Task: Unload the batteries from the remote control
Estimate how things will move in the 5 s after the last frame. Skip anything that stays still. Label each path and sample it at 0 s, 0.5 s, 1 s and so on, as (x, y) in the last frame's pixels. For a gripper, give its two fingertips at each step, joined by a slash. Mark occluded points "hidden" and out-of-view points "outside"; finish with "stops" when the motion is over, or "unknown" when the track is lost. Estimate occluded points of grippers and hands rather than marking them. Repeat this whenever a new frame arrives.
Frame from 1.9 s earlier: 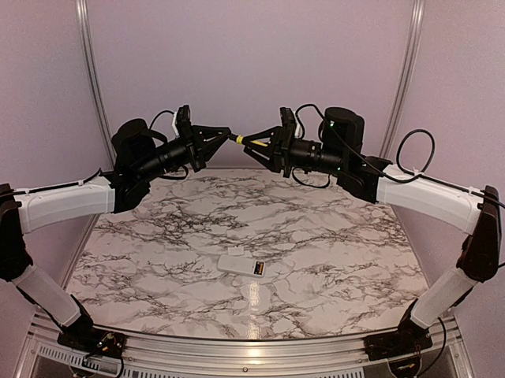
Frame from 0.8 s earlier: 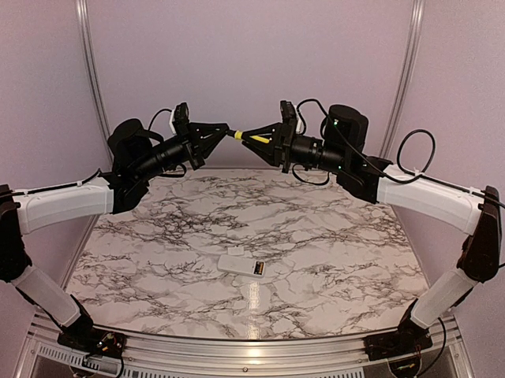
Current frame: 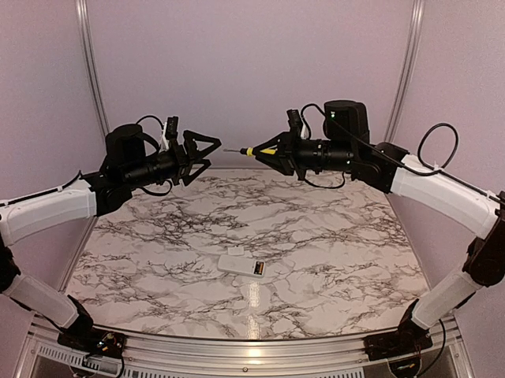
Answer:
yellow-handled screwdriver: (253, 151) (278, 189) (304, 209) (312, 221) (313, 228) (312, 228) (310, 225) (308, 222) (305, 229) stops
white remote control: (241, 266) (241, 266) (241, 266) (241, 266) (241, 266) (242, 267) (243, 268) (244, 268) (247, 283) (248, 288) (248, 288)
black and copper battery: (257, 268) (257, 268) (257, 268) (257, 268) (257, 268) (258, 268) (259, 268) (260, 269) (263, 281) stops
robot's left gripper: (208, 163)/(219, 142) (186, 182)/(209, 185) (205, 203)/(216, 228) (220, 235)/(218, 265) (226, 245)/(221, 272) (233, 250)/(228, 275) (232, 259)/(227, 278) (233, 261)/(230, 277) (237, 278)/(237, 295) (235, 266)/(241, 295) (226, 214)/(240, 232)
robot's right gripper: (254, 152)/(256, 155) (278, 190)/(281, 192) (306, 212)/(310, 214) (312, 222)/(316, 224) (313, 228)/(317, 230) (312, 227)/(316, 229) (312, 225)/(316, 227) (307, 221)/(311, 223) (305, 229)/(309, 230) stops

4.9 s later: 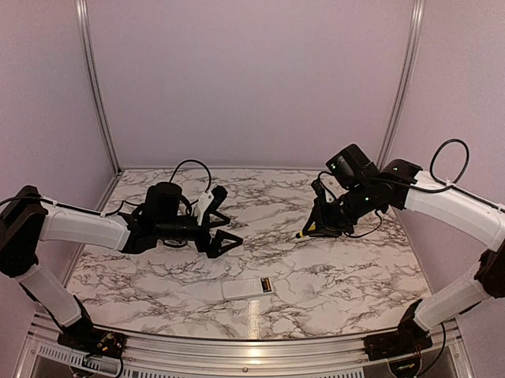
yellow-handled screwdriver: (305, 232) (306, 230) (305, 229) (297, 234) (294, 238) (298, 240) (302, 241) (301, 244) (296, 250) (285, 264) (284, 269)
robot's left gripper: (229, 222)/(242, 242) (200, 181)/(216, 179) (184, 182)/(202, 179) (210, 232)/(221, 253) (219, 267)/(222, 298) (227, 274)/(231, 305) (234, 277)/(237, 302) (239, 282)/(240, 303) stops
robot's right gripper: (304, 232)/(309, 233) (305, 229)/(309, 230) (306, 227)/(310, 228) (299, 232)/(303, 233) (293, 239)/(297, 240) (298, 240)/(302, 241) (302, 242)/(306, 243) (302, 244)/(307, 245) (295, 251)/(299, 252) (284, 265)/(288, 265) (283, 270)/(287, 270)

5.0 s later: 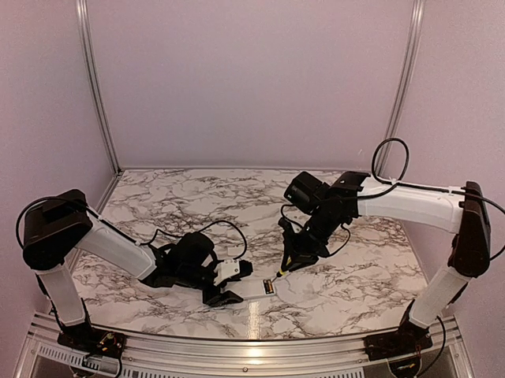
robot's right gripper: (283, 269)/(287, 269) (282, 273)/(287, 273) (280, 268)/(284, 268) (281, 269)/(285, 269) (281, 270)/(285, 270) (278, 272)/(282, 272) (277, 273)/(281, 273) (279, 277)/(283, 276) (283, 278)/(287, 278) stops

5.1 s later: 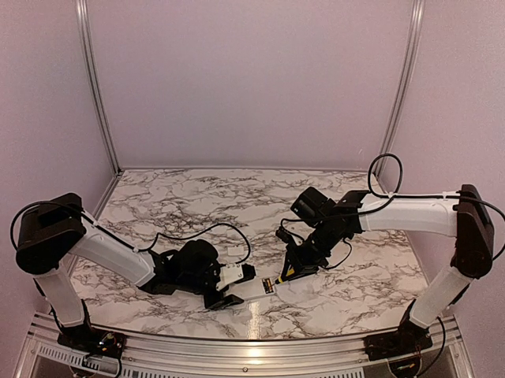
yellow-handled screwdriver: (285, 276) (284, 277) (284, 274) (286, 274) (287, 270) (283, 260) (284, 266) (287, 262) (290, 259) (291, 254) (291, 248)
white remote control: (249, 290) (247, 290) (246, 288) (246, 287) (248, 282) (250, 277) (249, 280) (249, 277) (249, 273) (250, 270) (253, 265)
black and copper battery: (266, 286) (264, 287) (263, 285) (264, 284) (265, 279) (266, 273) (268, 278) (269, 277) (271, 277) (273, 286) (277, 307)
robot's left gripper: (238, 282)/(242, 301) (236, 282)/(239, 301) (235, 280)/(237, 300) (235, 278)/(237, 298) (238, 273)/(241, 294) (239, 266)/(244, 286) (242, 267)/(246, 288) (240, 265)/(245, 286) (239, 265)/(244, 285) (239, 265)/(245, 285) (240, 261)/(247, 280)
robot's right gripper: (283, 279)/(286, 279) (282, 280)/(285, 279) (280, 277)/(283, 277) (284, 277)/(287, 277) (286, 269)/(289, 268) (279, 257)/(283, 256) (286, 265)/(289, 265) (288, 261)/(291, 261) (289, 260)/(292, 261) (290, 258)/(292, 259) (289, 251)/(292, 252)

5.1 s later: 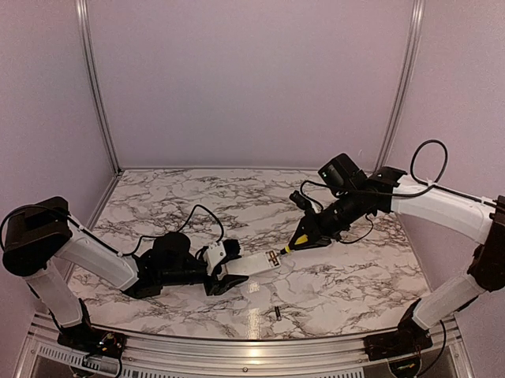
yellow-handled screwdriver: (291, 246) (292, 241) (297, 247) (297, 247) (296, 247) (295, 249) (298, 247) (301, 245) stops
white remote control: (253, 264) (249, 276) (242, 290) (241, 293) (241, 294) (241, 294) (241, 294) (241, 294) (241, 294) (241, 294) (244, 291)
robot's left gripper: (241, 259)/(247, 278) (238, 269)/(244, 288) (232, 282)/(236, 301) (228, 281)/(233, 311) (224, 263)/(234, 296) (207, 234)/(226, 261) (216, 253)/(227, 284) (220, 275)/(224, 305) (233, 280)/(237, 310) (236, 288)/(241, 308) (238, 288)/(242, 305)
robot's right gripper: (290, 247)/(293, 247) (294, 240)/(297, 240) (297, 248)/(300, 248) (297, 248)/(300, 248) (296, 247)/(300, 247) (295, 249)/(298, 249) (297, 248)/(300, 248) (303, 246)/(306, 246) stops

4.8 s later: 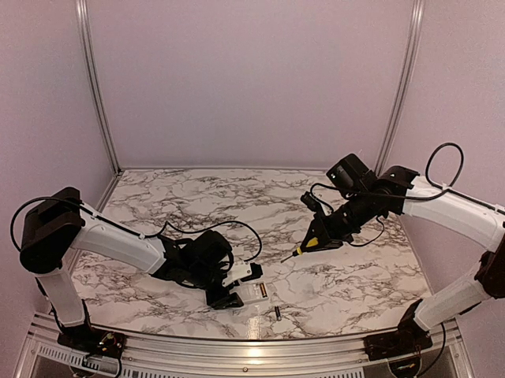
yellow-handled screwdriver: (301, 249) (304, 245) (295, 247) (287, 250) (282, 253) (281, 256) (279, 259) (277, 262) (274, 265) stops
white remote control: (243, 295) (247, 282) (247, 280) (248, 278) (248, 277) (248, 278) (247, 279) (245, 282) stops
robot's left gripper: (238, 288)/(242, 305) (241, 276)/(245, 294) (242, 272)/(247, 290) (243, 269)/(249, 286) (242, 271)/(248, 288) (241, 272)/(248, 289) (241, 273)/(248, 289) (239, 277)/(246, 292) stops
robot's right gripper: (302, 249)/(306, 249) (305, 245)/(308, 246) (291, 249)/(295, 250) (282, 252)/(286, 252) (281, 255)/(285, 254) (280, 258)/(284, 258) (280, 259)/(284, 258) (276, 264)/(280, 263) stops

